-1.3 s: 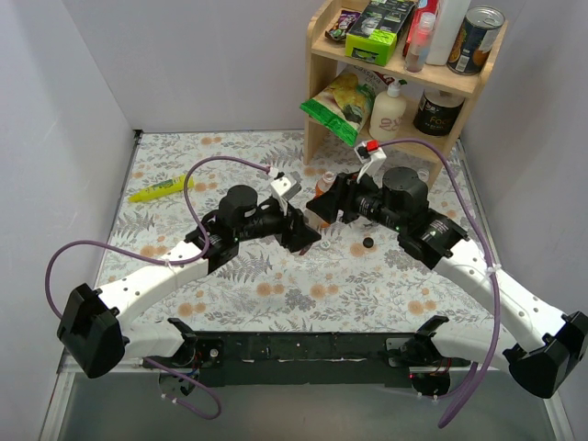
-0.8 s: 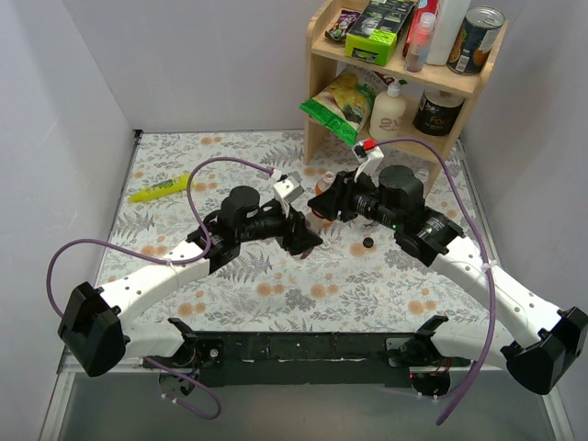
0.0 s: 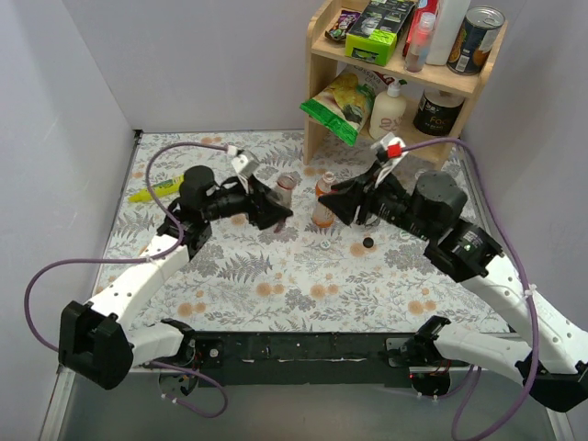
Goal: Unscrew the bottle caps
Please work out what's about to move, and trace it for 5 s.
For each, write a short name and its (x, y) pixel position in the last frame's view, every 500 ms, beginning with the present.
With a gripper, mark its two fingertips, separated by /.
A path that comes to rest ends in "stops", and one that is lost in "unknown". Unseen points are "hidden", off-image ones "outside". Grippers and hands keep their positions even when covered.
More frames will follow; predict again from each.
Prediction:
small clear bottle with red label: (283, 202) (237, 170) (234, 171) (235, 171) (236, 172) (254, 182) (270, 196) (286, 211) (295, 192) (277, 199) (274, 211)
robot's left gripper: (285, 199)/(293, 212) (231, 168)/(248, 172) (226, 170)/(244, 173) (229, 171)/(247, 175) (231, 172)/(249, 176) (250, 179)/(265, 186) (285, 201)/(294, 215) (290, 206)/(298, 220) (248, 179)/(269, 199) (193, 170)/(223, 169) (195, 167)/(224, 165)
robot's right gripper: (319, 197)/(329, 188) (271, 256)/(282, 247) (273, 250)/(283, 243) (270, 247)/(281, 241) (264, 245)/(284, 234) (292, 195)/(313, 185) (284, 184)/(300, 173) (285, 197)/(294, 192) (299, 178)/(310, 172) (270, 189)/(283, 183) (263, 204)/(275, 198)

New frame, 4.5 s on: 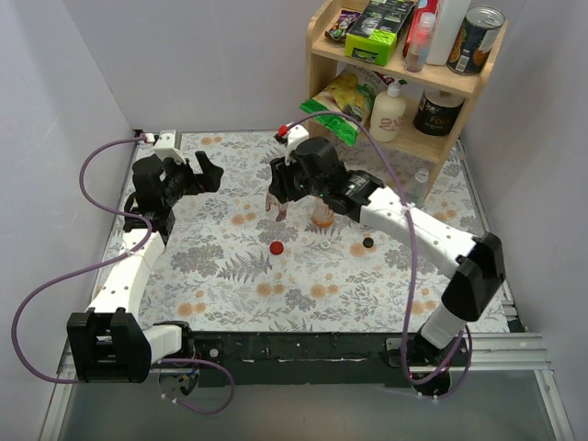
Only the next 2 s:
small clear bottle with red label: (277, 199) (274, 211) (268, 215) stops
robot's right gripper: (270, 189)/(283, 183) (263, 204)/(275, 198) (260, 208)/(271, 201) (258, 212)/(278, 200) (266, 188)/(291, 174)

